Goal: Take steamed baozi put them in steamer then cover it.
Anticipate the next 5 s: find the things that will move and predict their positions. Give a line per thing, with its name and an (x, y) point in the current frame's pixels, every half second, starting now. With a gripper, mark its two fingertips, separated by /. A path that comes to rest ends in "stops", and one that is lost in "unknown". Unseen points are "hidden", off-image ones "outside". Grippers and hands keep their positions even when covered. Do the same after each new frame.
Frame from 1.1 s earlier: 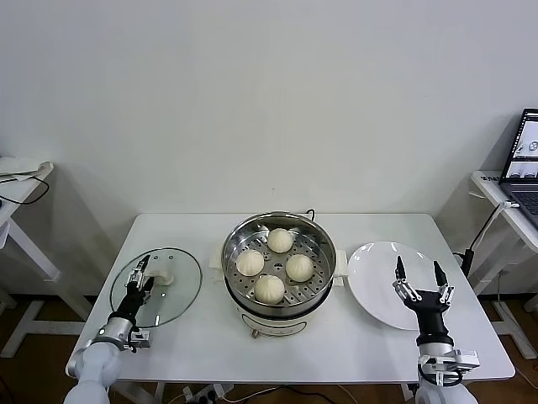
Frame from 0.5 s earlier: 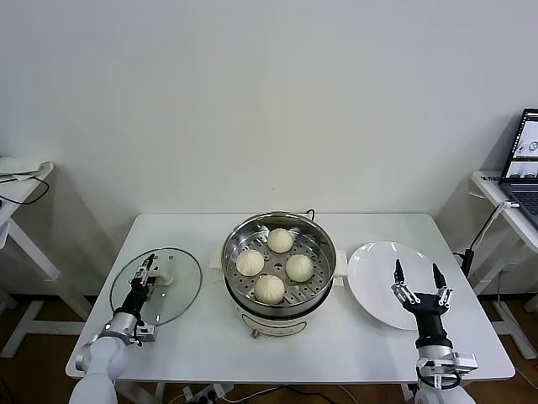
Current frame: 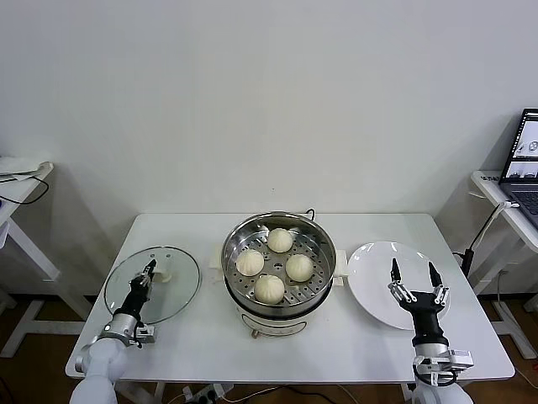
glass lid with white handle: (153, 284) (138, 261) (135, 242) (181, 237) (226, 237) (256, 242) (268, 247) (276, 251) (279, 256) stops
robot's left gripper: (155, 258)/(156, 263) (141, 247)/(142, 249) (124, 208)/(125, 211) (169, 200)/(170, 203) (221, 200)/(222, 204) (255, 207)/(255, 210) (270, 211)/(270, 215) (276, 216)/(276, 220) (281, 221)/(281, 225) stops

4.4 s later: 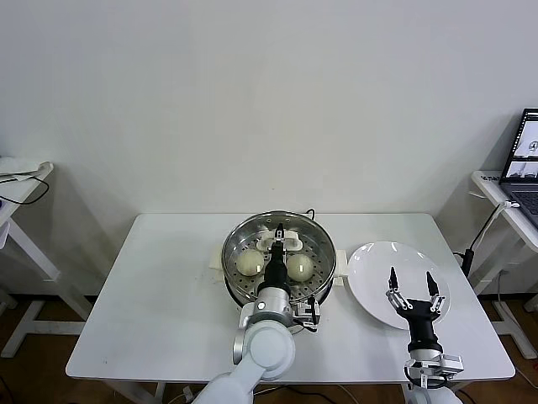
robot's left gripper: (282, 223)/(282, 226) (283, 224)/(283, 227) (282, 225)/(282, 228) (282, 225)/(282, 229) (283, 222)/(283, 232) (281, 220)/(281, 243) (252, 217)/(260, 242) (186, 227)/(218, 249) (150, 243)/(191, 257) (139, 251)/(181, 261) (136, 255)/(178, 264)
robot's right gripper: (431, 273)/(397, 268) (430, 273)/(395, 268) (428, 272)/(393, 268) (427, 272)/(392, 268) (427, 271)/(392, 267) (427, 271)/(392, 268) (429, 269)/(394, 266) (431, 261)/(396, 258) (424, 258)/(388, 256) stops

